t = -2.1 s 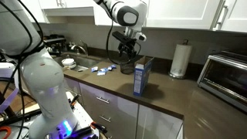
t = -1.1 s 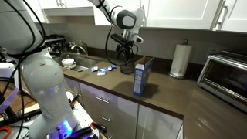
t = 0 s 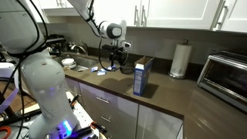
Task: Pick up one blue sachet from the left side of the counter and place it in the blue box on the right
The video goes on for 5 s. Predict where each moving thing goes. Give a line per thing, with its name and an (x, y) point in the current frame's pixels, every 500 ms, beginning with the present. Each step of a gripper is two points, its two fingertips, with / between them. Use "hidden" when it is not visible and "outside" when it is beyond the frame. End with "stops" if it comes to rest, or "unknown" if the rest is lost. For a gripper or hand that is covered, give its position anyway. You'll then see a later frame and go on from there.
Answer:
blue and white sachet: (101, 73) (101, 73) (101, 73) (101, 73) (101, 73) (101, 73) (101, 73) (101, 73) (100, 71) (99, 70) (105, 65)
gripper: (121, 70)/(113, 67) (116, 69)/(107, 68) (116, 68)/(107, 68) (115, 70)/(106, 70) (112, 70)/(103, 70) (110, 71)/(102, 71) (110, 73)/(101, 73) (106, 73)/(102, 73) (103, 74)/(103, 74) (101, 74)/(101, 74) (103, 69)/(102, 69)

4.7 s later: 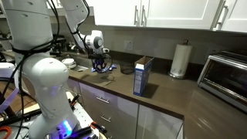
blue and white sachet: (99, 69) (110, 61) (121, 53) (131, 47) (138, 49) (141, 52) (142, 55) (144, 58) hidden hidden hidden
blue cardboard box: (143, 76) (143, 76) (143, 76) (143, 76) (143, 76) (143, 76) (143, 76) (143, 76) (141, 76) (140, 76) (151, 78)
gripper: (101, 73)/(101, 73) (106, 66)/(106, 66) (117, 57)/(116, 57) (132, 48)/(131, 48) (139, 51)/(139, 51) (141, 55)/(141, 55) (143, 57)/(143, 57) (147, 60)/(146, 60) (148, 61)/(145, 61) (141, 54)/(134, 55) (137, 52)/(129, 54)

